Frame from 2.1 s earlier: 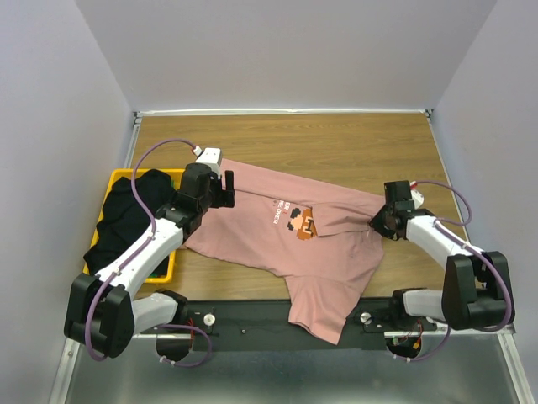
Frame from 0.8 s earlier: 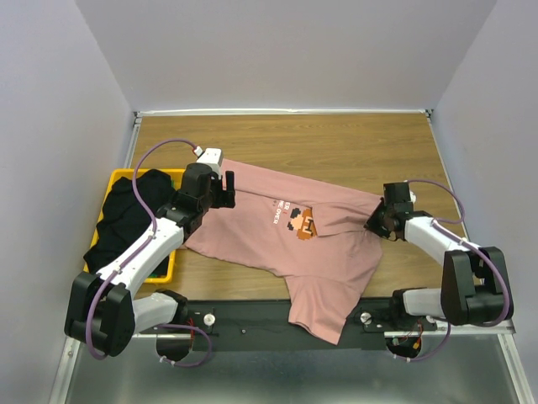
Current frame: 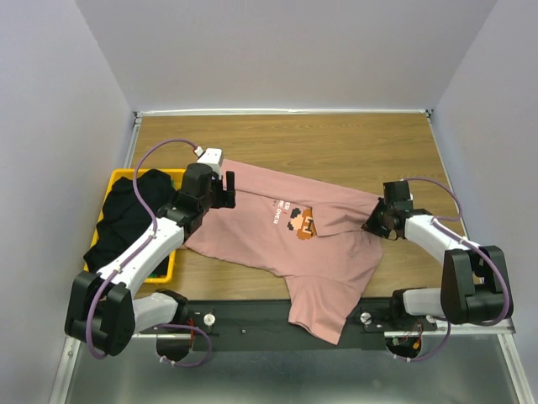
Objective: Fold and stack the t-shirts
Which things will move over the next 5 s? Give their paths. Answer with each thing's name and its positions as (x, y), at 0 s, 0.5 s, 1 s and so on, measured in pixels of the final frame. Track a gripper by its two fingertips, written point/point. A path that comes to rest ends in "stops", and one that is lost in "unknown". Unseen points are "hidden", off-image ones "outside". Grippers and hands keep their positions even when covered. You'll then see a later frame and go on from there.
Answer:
robot's right gripper: (363, 226)/(366, 228) (363, 221)/(366, 223) (365, 224)/(365, 224) (362, 227)/(362, 227) (355, 236)/(355, 236) (347, 239)/(347, 239) (344, 240)/(344, 240) (342, 247)/(343, 248) (328, 228)/(337, 231) (313, 233)/(320, 233) (315, 234)/(322, 233)

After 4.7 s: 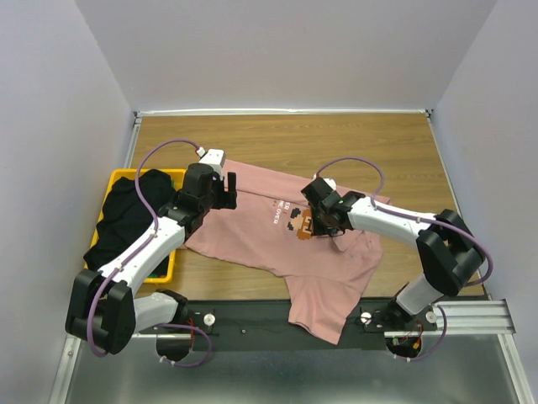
pink t-shirt: (293, 236) (293, 236) (293, 236) (293, 236) (293, 236) (295, 232) (304, 215) (313, 198) stops
robot's left gripper: (213, 192)/(237, 194) (213, 192)/(237, 194) (213, 192)/(237, 194) (213, 192)/(237, 194) (219, 174)/(244, 176) (220, 178)/(243, 179) (220, 170)/(241, 168) (222, 153)/(242, 150) (202, 135)/(227, 130) (196, 196)/(221, 193) (198, 195)/(222, 191)
robot's right gripper: (316, 233)/(322, 232) (316, 234)/(320, 234) (313, 229)/(313, 229) (302, 230)/(304, 229) (340, 197)/(348, 199) (373, 199)/(379, 204) (380, 180)/(385, 185) (383, 150)/(388, 154) (380, 172)/(384, 176) (369, 195)/(373, 199) (369, 200)/(370, 201)

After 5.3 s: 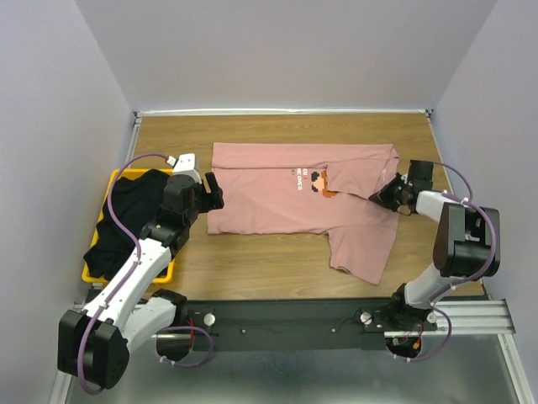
robot's left gripper: (198, 194)/(222, 190) (198, 201)/(222, 196) (199, 220)/(221, 214) (203, 231)/(219, 226) (206, 231)/(214, 228) (209, 228)/(209, 228) (209, 222)/(209, 222) (210, 221)/(210, 221) (210, 220)/(210, 220) stops
robot's right gripper: (371, 198)/(371, 198) (375, 202)/(377, 204) (379, 192)/(387, 199) (375, 195)/(384, 201) (375, 197)/(383, 203) (384, 201)/(393, 207) (390, 218)/(399, 225) (392, 226)/(400, 233) (391, 226)/(399, 234) (395, 231)/(396, 232) (406, 223)/(406, 223)

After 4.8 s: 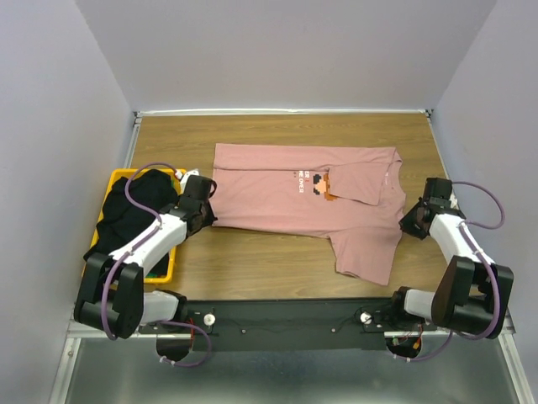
pink t-shirt: (317, 199) (316, 191) (314, 183) (313, 181) (313, 181) (313, 181) (313, 181) (313, 180) (308, 177) stops
robot's left gripper: (207, 219)/(207, 219) (210, 209)/(210, 209) (214, 189)/(214, 189) (214, 189)/(214, 189) (212, 188)/(212, 188) (197, 180)/(212, 175) (183, 188)/(208, 180) (186, 187)/(210, 179) (188, 187)/(213, 180) (192, 190)/(215, 184) (194, 195)/(217, 189)
robot's right gripper: (404, 229)/(404, 229) (409, 200)/(409, 200) (407, 188)/(407, 188) (401, 185)/(401, 185) (397, 185)/(399, 186) (401, 171)/(410, 178) (365, 212)/(379, 217) (369, 224)/(374, 226) (369, 181)/(369, 181) (359, 146)/(359, 146) (358, 146)/(358, 146)

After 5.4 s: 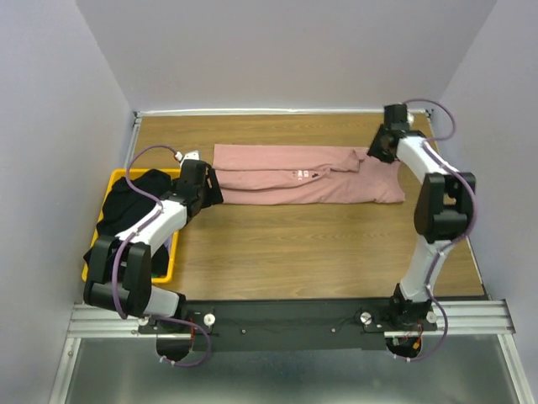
pink t-shirt: (306, 175) (306, 175) (306, 175) (306, 175) (307, 178) (306, 186) stops
robot's left gripper: (196, 202)/(219, 195) (202, 208)/(222, 199) (206, 204)/(223, 195) (210, 201)/(216, 198) (209, 200)/(209, 200) (199, 218)/(209, 213) (189, 193)/(212, 184) (183, 179)/(209, 174) (185, 181)/(211, 176) (187, 180)/(212, 176) (190, 181)/(215, 177)
robot's right gripper: (370, 155)/(381, 159) (401, 188)/(410, 203) (395, 192)/(401, 205) (397, 194)/(400, 202) (405, 203)/(406, 203) (411, 206)/(417, 216) (389, 174)/(397, 183) (358, 178)/(363, 186) (353, 179)/(356, 185) (358, 176)/(358, 176) (349, 194)/(353, 198)

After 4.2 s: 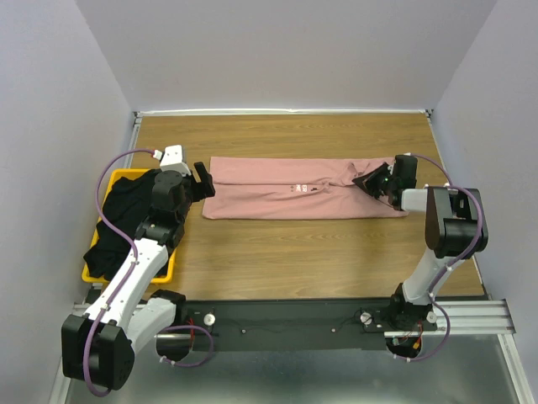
robot's left gripper: (186, 180)/(211, 175) (187, 180)/(213, 176) (197, 182)/(222, 179) (278, 170)/(296, 172) (334, 173)/(347, 178) (339, 185)/(349, 188) (337, 186)/(346, 189) (335, 187)/(344, 190) (330, 185)/(348, 189) (257, 144)/(279, 145) (237, 185)/(258, 187)
robot's right gripper: (353, 181)/(354, 181) (356, 182)/(356, 182) (356, 188)/(361, 193) (378, 177)/(380, 180) (372, 173)/(374, 177) (370, 172)/(373, 176) (370, 175)/(370, 175) (384, 164)/(384, 164) (386, 176)/(392, 182) (373, 195)/(379, 202) (371, 177)/(377, 184)

